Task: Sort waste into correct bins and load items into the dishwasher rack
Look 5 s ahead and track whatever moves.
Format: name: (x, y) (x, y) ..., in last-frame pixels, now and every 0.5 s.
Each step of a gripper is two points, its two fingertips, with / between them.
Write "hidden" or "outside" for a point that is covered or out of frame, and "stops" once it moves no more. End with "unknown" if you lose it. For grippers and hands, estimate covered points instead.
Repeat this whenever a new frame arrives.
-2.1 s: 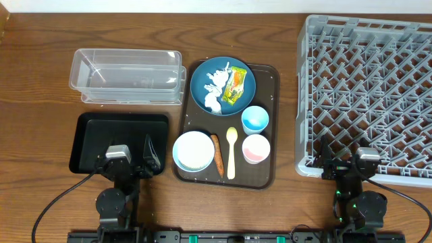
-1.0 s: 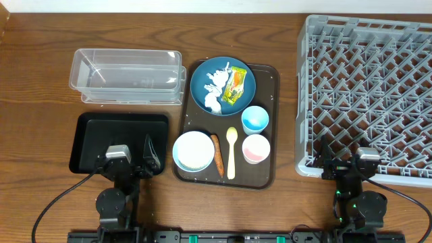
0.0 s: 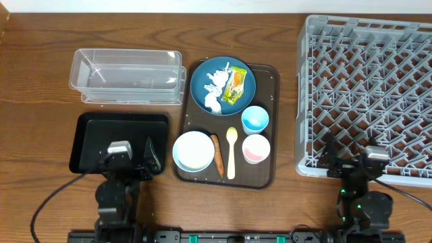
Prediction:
crumpled white napkin: (219, 75) (219, 75) (219, 75) (219, 75) (219, 75) (219, 73) (216, 64) (213, 54) (177, 73) (155, 85) (155, 85)
left gripper: (108, 143)/(149, 138) (146, 122)/(151, 148) (150, 98)/(154, 126) (179, 71)/(180, 97) (219, 63)/(215, 84) (226, 69)/(221, 85) (221, 63)/(216, 77) (215, 57)/(212, 69) (193, 56)/(191, 75) (197, 62)/(194, 85) (217, 80)/(212, 97)
right gripper: (330, 134)/(372, 137) (337, 111)/(371, 105) (327, 123)/(332, 98) stops

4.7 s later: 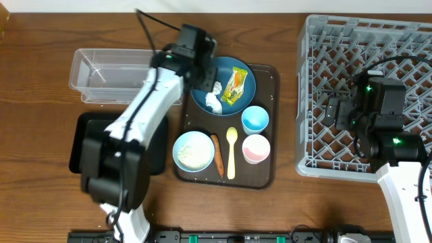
crumpled white napkin: (213, 97) (213, 99) (211, 97) hidden hidden (142, 76) stops
yellow snack wrapper: (234, 86) (234, 86) (234, 86) (234, 86) (234, 86) (234, 86) (235, 86) (240, 90) (234, 75) (184, 54) (137, 82)
left gripper: (215, 69)/(210, 91) (217, 88)/(213, 101) (215, 91)/(213, 99) (178, 64)/(177, 83) (185, 55)/(182, 78) (226, 73)/(220, 94) (236, 83)/(228, 104) (237, 88)/(231, 103) (228, 76)/(224, 87) (180, 59)/(178, 70) (158, 56)/(157, 81)

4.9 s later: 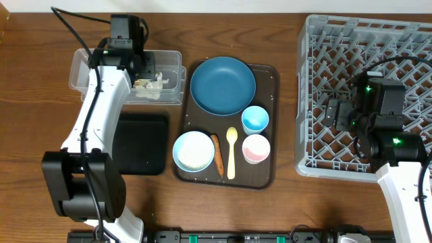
light blue cup: (254, 120) (254, 120) (254, 120) (250, 103) (244, 77) (246, 67) (253, 72) (255, 73) (259, 73) (298, 71) (337, 70)
left gripper: (152, 53)/(152, 78) (196, 77)/(192, 97) (239, 100)/(232, 116) (247, 94)/(241, 105) (236, 73)/(233, 79) (234, 64)/(233, 68) (240, 67)/(239, 72) (242, 68)/(241, 72) (231, 69)/(232, 77) (205, 71)/(209, 85) (191, 69)/(192, 87)
right gripper: (325, 125)/(330, 99) (325, 125)/(330, 99) (325, 125)/(330, 99) (312, 115)/(321, 92) (293, 101)/(308, 82) (273, 97)/(288, 73) (260, 97)/(270, 65) (257, 90)/(266, 61) (257, 85)/(269, 67) (293, 80)/(304, 72) (369, 93)/(377, 83)

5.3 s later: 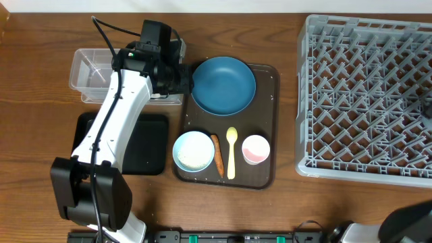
pink cup: (256, 149) (256, 149) (256, 149) (256, 149) (256, 149) (256, 150) (240, 98) (232, 66) (235, 67) (240, 70) (248, 70)
left gripper: (190, 69)/(192, 88) (190, 69)/(192, 88) (197, 73)/(198, 93) (223, 96)/(220, 116) (255, 136)/(247, 152) (255, 140)/(249, 150) (232, 90)/(229, 98) (218, 64)/(217, 68) (221, 64)/(219, 68) (223, 66)/(222, 71) (219, 67)/(223, 74)
right gripper: (424, 111)/(428, 100) outside (423, 126)/(431, 122) outside (356, 82)/(364, 66) (353, 82)/(361, 66) (346, 82)/(354, 65) (286, 81)/(297, 58) (259, 85)/(269, 57) (239, 88)/(248, 57) (245, 84)/(257, 62)

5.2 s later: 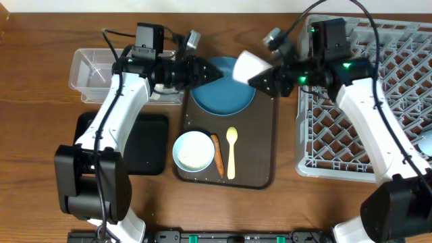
pink cup: (252, 70) (350, 76) (414, 86) (415, 106) (416, 122) stops
dark blue plate: (223, 86) (223, 86) (223, 86) (223, 86) (223, 86) (223, 86) (223, 86) (223, 86) (232, 78) (297, 51) (398, 19)
left gripper: (217, 68)/(223, 75) (187, 68)/(191, 88) (172, 67)/(173, 93) (172, 67)/(173, 93) (172, 67)/(173, 93) (172, 67)/(173, 94) (172, 70)/(173, 97) stops
right gripper: (248, 82)/(262, 65) (342, 85)/(348, 67) (401, 89)/(408, 73) (402, 101)/(417, 95) (405, 105)/(424, 103) (397, 78)/(401, 61) (310, 64)/(313, 48) (254, 76)/(254, 61) (258, 75)/(257, 66) (316, 53)/(315, 43) (406, 37)/(406, 26)

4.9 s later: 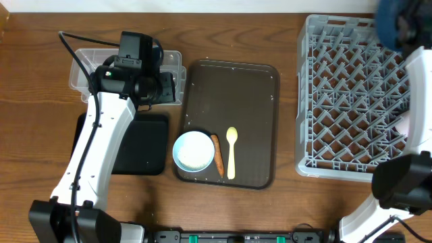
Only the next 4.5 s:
dark blue plate: (398, 19) hidden hidden hidden hidden (424, 51) hidden (427, 51) stops
right gripper: (401, 35)/(401, 24) (427, 46)/(428, 34) (412, 46)/(413, 34) (412, 46)/(413, 34) (413, 45)/(415, 34) (414, 45)/(417, 35) (415, 48)/(418, 37) (406, 62)/(407, 43) (410, 63)/(411, 43) (342, 69)/(347, 49)

